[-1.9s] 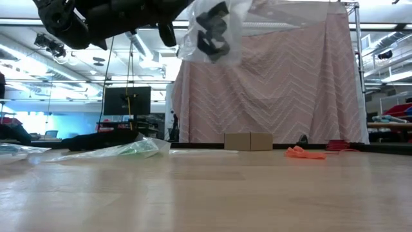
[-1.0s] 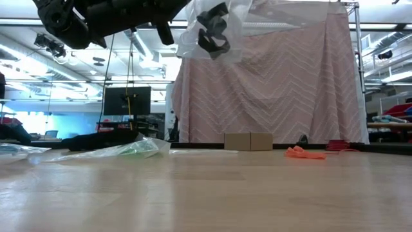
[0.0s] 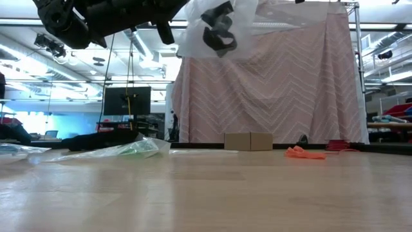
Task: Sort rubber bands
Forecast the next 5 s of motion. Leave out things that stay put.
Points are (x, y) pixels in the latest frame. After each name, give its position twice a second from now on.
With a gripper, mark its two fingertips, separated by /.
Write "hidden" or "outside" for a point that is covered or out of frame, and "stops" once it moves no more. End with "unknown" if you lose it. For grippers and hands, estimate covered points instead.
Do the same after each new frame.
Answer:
clear zip bag with black rubber band: (220, 22) (228, 30) (237, 41) (242, 59) (253, 71) (261, 82) (256, 82) (251, 82) stops
robot's left gripper: outside (201, 4)/(201, 4) (199, 5)/outside (201, 33)/(193, 21) (200, 27)/(198, 15) (219, 9)/outside (238, 13)/outside (243, 25)/(238, 11) (246, 26)/(242, 13) (249, 28)/(243, 14) (253, 21)/(248, 7)
robot's right gripper: outside outside (255, 13)/(255, 13) (259, 23)/(259, 23) (259, 32)/(259, 32) (251, 36)/(251, 36) (248, 34)/(248, 34) (244, 33)/(244, 33) stops

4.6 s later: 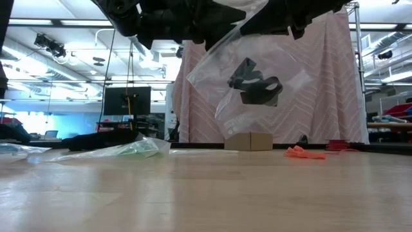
clear zip bag with black rubber band: (248, 81) (248, 81) (248, 81) (246, 82) (243, 88) (229, 105) (221, 109) (220, 104) (227, 99) (230, 101) (225, 104)
robot's left gripper: (250, 30)/(245, 15) (252, 21)/(247, 9) (252, 22)/(248, 12) (250, 24)/(249, 23) (246, 40)/(246, 38) (238, 67)/(238, 66) (231, 57)/(231, 56) (233, 51)/(233, 50) (238, 39)/(238, 38) (237, 41)/(237, 40) (229, 57)/(229, 57)
robot's right gripper: (242, 31)/(242, 31) (242, 31)/(242, 31) (242, 31)/(242, 31) (242, 29)/(242, 29) (244, 29)/(244, 29) (242, 19)/(242, 19) (240, 44)/(244, 48) (236, 50)/(240, 54) (235, 49)/(237, 53) (235, 52)/(235, 53) (237, 49)/(237, 49)

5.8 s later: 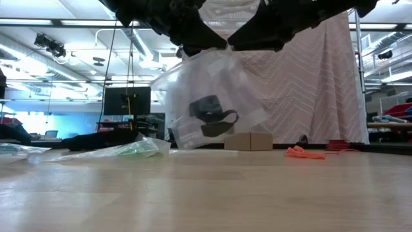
clear zip bag with black rubber band: (211, 99) (209, 101) (205, 106) (203, 95) (189, 73) (195, 49) (200, 27) (202, 29) (205, 28) (205, 28) (200, 26)
robot's left gripper: (225, 46)/(225, 45) (228, 43)/(228, 42) (223, 53)/(223, 52) (219, 45)/(218, 44) (204, 36)/(204, 35) (205, 2)/(206, 1) (200, 1)/outside (200, 0)/outside outside stops
robot's right gripper: (229, 42)/(231, 47) (229, 42)/(229, 43) (230, 41)/(230, 41) (236, 60)/(237, 60) (234, 49)/(234, 50) (229, 25)/(233, 26) (206, 23)/(214, 17) (198, 19)/(207, 10) (199, 8)/outside (199, 14)/(208, 5) (197, 11)/(205, 2)

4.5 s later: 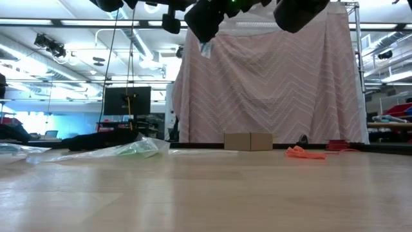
clear zip bag with black rubber band: (205, 28) (200, 26) (199, 26) (200, 25) (200, 24) (200, 25) (203, 29) (238, 135) stops
robot's left gripper: outside outside outside outside outside outside outside (196, 28)/(197, 27) (196, 55)/(196, 54) (192, 57)/(192, 56) (190, 61)/(190, 60)
robot's right gripper: (199, 14)/(208, 5) (197, 11)/(205, 2) (198, 9)/(205, 0) (198, 5)/(201, 0) outside (203, 5)/(203, 4) (198, 33)/(198, 33) (213, 47)/(213, 47) (260, 65)/(265, 63) (286, 85)/(297, 92) (268, 108)/(277, 116)

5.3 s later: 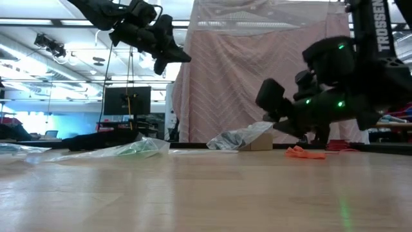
clear zip bag with black rubber band: (240, 137) (234, 136) (240, 122) (272, 103) (277, 45) (270, 32) (262, 18) (246, 8) (232, 9) (226, 12) (223, 14)
robot's left gripper: (190, 60)/(191, 59) (190, 62)/(190, 62) (194, 66)/(194, 66) (183, 46)/(181, 44) (183, 27)/(174, 20) (175, 19)/(164, 14) (213, 46)/(212, 42) (171, 45)/(171, 43) (168, 17)/(164, 12) (171, 9)/(165, 1) (173, 8)/(167, 0)
robot's right gripper: (264, 118)/(273, 125) (256, 122)/(256, 122) (249, 93)/(249, 93) (274, 59)/(274, 59) outside outside outside outside outside outside outside

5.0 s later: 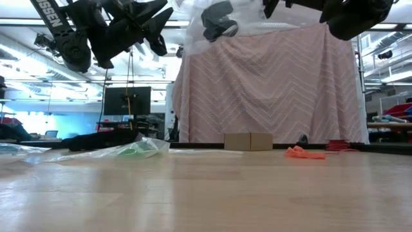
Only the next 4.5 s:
clear zip bag with black rubber band: (223, 14) (221, 17) (221, 16) (221, 15) (220, 16) (220, 30) (211, 53) (209, 65) (209, 77) (210, 81)
robot's left gripper: (173, 8)/(167, 0) (173, 3)/outside (174, 4)/outside (173, 4)/outside (171, 0)/outside (176, 12)/(176, 12) (174, 25)/(174, 25) (175, 36)/(175, 36) (176, 42)/(176, 42) (177, 44)/(177, 44)
robot's right gripper: outside outside outside outside outside outside (232, 16)/(241, 16) outside (191, 1)/(196, 6) (185, 33)/(189, 39)

